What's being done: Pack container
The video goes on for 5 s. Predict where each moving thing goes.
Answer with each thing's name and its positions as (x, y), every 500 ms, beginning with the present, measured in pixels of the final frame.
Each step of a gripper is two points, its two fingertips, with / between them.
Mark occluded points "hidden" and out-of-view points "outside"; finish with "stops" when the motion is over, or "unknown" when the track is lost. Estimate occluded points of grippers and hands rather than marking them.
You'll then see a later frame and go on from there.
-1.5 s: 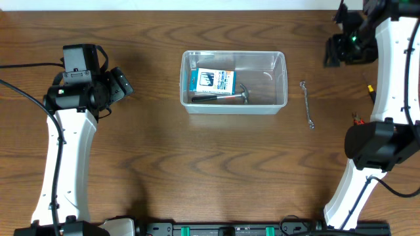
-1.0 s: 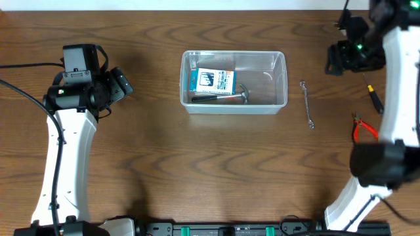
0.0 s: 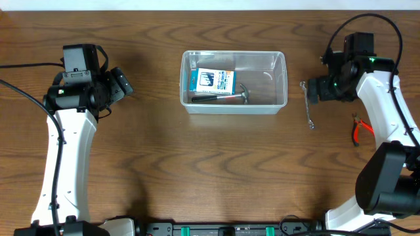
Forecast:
silver wrench: (307, 105) (308, 105) (308, 105) (308, 105) (307, 106) (309, 103) (303, 95) (282, 82) (261, 69) (251, 73) (247, 88)
robot's right gripper: (310, 94)/(336, 91) (307, 106)/(322, 104) (307, 109)/(316, 109) (306, 109)/(309, 109) (307, 109)/(309, 109) (307, 111)/(307, 111) (321, 68)/(321, 68) (295, 50)/(295, 50) (255, 63)/(255, 63) (250, 85)/(250, 85) (249, 91)/(249, 90)

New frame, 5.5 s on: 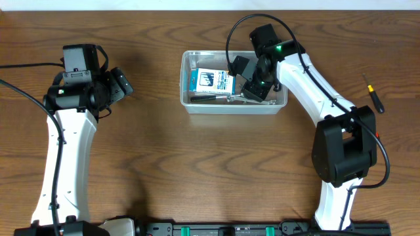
black and yellow screwdriver: (374, 95) (374, 95) (374, 95) (374, 95) (374, 95) (374, 95) (374, 94) (369, 95) (378, 68) (335, 42) (288, 49)
robot's right gripper: (246, 97)/(252, 85) (256, 66)/(274, 51) (357, 64)/(384, 61) (389, 83)/(419, 83) (370, 101)/(399, 98) (362, 109)/(388, 107) (368, 108)/(378, 108) (367, 108)/(372, 109) (373, 90)/(378, 91) (342, 44)/(347, 42) (258, 70)/(261, 65)

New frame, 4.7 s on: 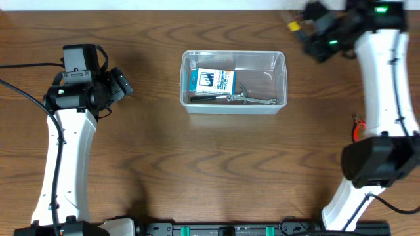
black and yellow screwdriver: (303, 33) (279, 59) (255, 84) (238, 101) (233, 108) stops
robot's right gripper: (301, 51)/(305, 48) (251, 75)/(253, 70) (252, 103)/(253, 99) (248, 110)/(255, 94) (271, 70)/(288, 60) (354, 81)/(378, 80) (344, 120)/(366, 123) (345, 123)/(368, 125) (345, 126)/(368, 129) (346, 129)/(367, 133) (345, 132)/(364, 135)

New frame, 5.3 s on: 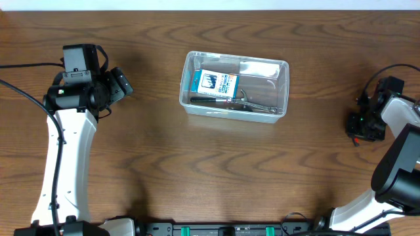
red-handled pliers: (362, 130) (360, 131) hidden hidden (245, 64) (243, 76) (246, 88) stops
robot's right gripper: (350, 134)/(358, 136) (352, 136)/(353, 137) (373, 69)/(373, 69) (281, 40)/(281, 39) (248, 67)/(248, 67) (244, 87)/(244, 86) (240, 96)/(246, 88) (272, 51)/(303, 36) (332, 38)/(372, 33) stops

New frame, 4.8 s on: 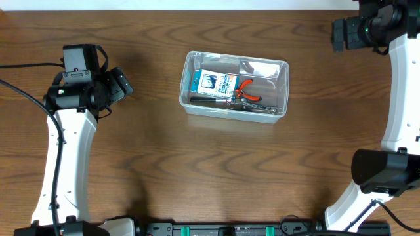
robot's right gripper: (332, 38)/(370, 33) (350, 36)/(406, 24) (405, 146)/outside (354, 137)/(417, 132) (319, 116)/(362, 112) (316, 122)/(355, 120) (311, 127)/(349, 126) (314, 127)/(351, 129) stops

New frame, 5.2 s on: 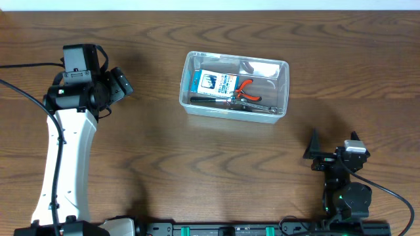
robot's left gripper: (98, 94)/(128, 78) (86, 91)/(118, 74) (37, 161)/(82, 148) (50, 184)/(92, 174) (85, 133)/(118, 123) (103, 139)/(132, 130) (107, 141)/(136, 132) (108, 141)/(137, 133) (105, 138)/(140, 136) stops

